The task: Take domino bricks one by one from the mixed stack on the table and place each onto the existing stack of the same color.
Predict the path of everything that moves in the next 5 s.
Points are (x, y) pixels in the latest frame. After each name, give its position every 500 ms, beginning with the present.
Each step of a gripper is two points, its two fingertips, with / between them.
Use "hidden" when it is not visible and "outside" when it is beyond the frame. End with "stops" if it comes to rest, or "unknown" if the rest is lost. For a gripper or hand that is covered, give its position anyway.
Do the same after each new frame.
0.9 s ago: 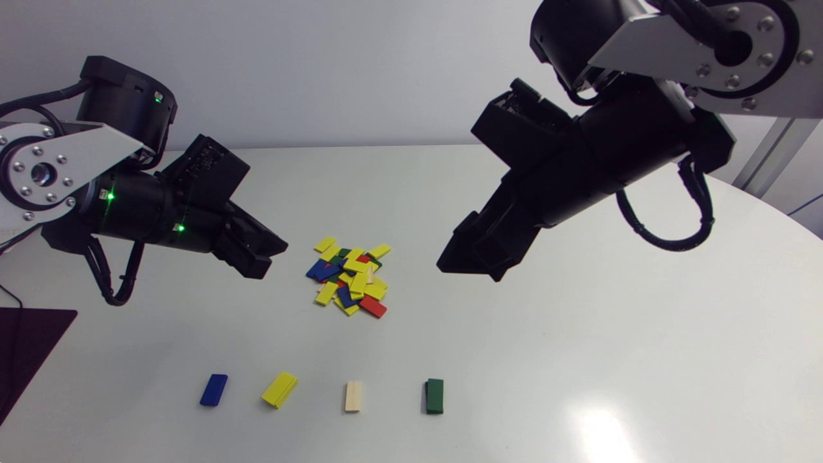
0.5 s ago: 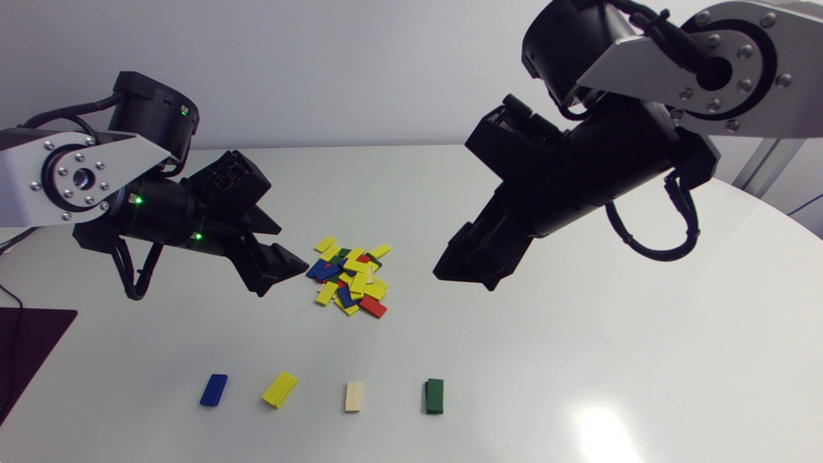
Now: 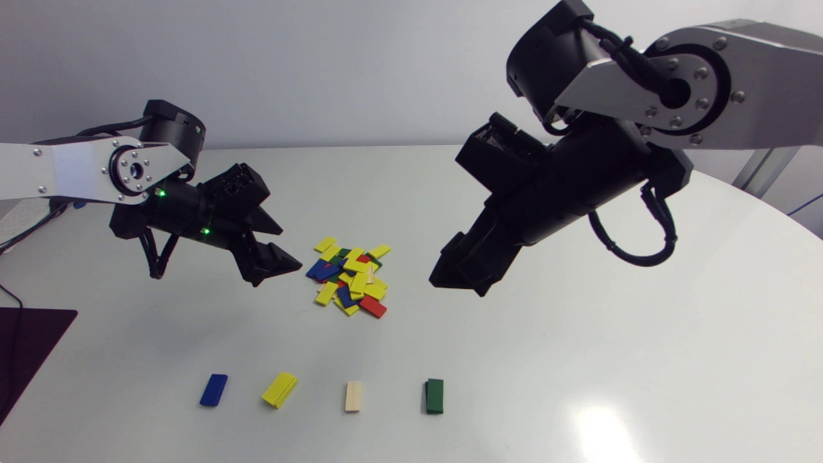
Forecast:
yellow domino brick: (327, 293) (327, 293) (327, 293) (327, 293) (327, 293) (327, 293) (327, 295) (327, 296) (319, 288) (276, 307) (262, 369)
robot's left gripper: (282, 236)/(302, 274) (303, 268)/(299, 315) (318, 270)/(303, 316) (330, 278)/(311, 321) (334, 276)/(313, 318) (334, 281)/(313, 318) (333, 288)/(317, 314) (332, 292)/(319, 313) (325, 285)/(311, 306) (285, 301)/(268, 327) (272, 361)/(252, 391)
robot's right gripper: (429, 291)/(465, 250) (430, 300)/(465, 260) (426, 307)/(460, 268) (426, 305)/(459, 268) (429, 307)/(461, 272) (431, 306)/(463, 272) (437, 310)/(469, 276) (438, 309)/(468, 275) (436, 316)/(466, 282) (431, 327)/(461, 290) (434, 335)/(463, 295)

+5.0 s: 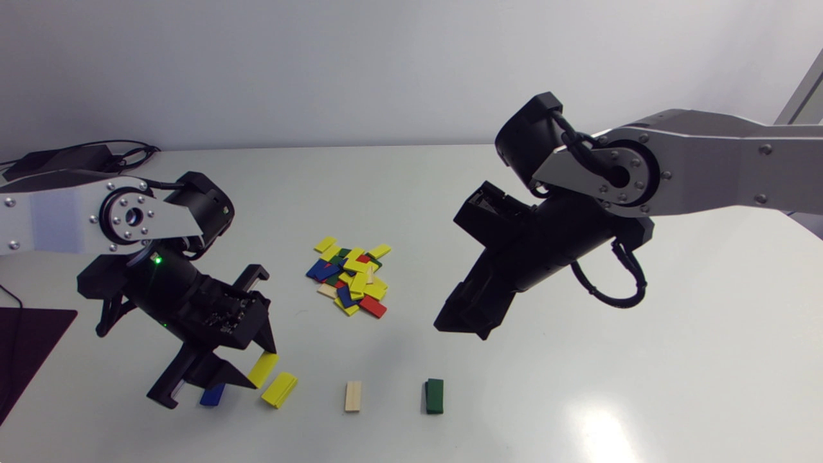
yellow domino brick: (262, 369) (273, 382) stops
robot's left gripper: (272, 361)/(252, 391) (284, 374)/(264, 404) (285, 381)/(266, 409) (286, 371)/(266, 399) (285, 373)/(265, 400) stops

